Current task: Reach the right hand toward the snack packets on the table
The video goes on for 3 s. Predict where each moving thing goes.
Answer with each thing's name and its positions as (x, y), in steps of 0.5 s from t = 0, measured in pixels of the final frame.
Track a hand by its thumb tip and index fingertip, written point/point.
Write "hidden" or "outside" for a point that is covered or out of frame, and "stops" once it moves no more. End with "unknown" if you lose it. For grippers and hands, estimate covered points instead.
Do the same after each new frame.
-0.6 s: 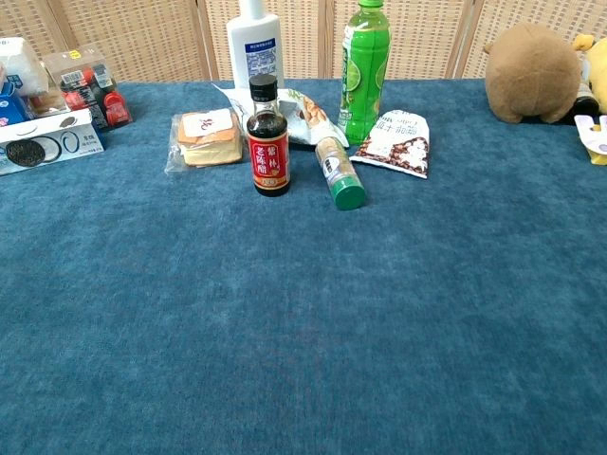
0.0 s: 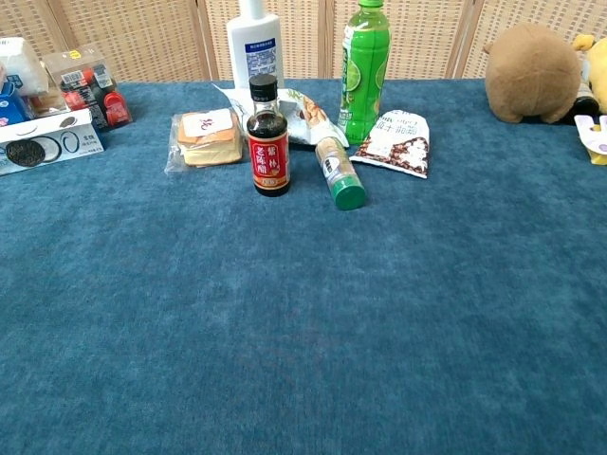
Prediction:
five-fingered robot hand: outside outside (502, 180)/(486, 77) (445, 162)/(438, 83) (416, 159)/(414, 90) (403, 158)/(405, 98) (403, 152)/(412, 108)

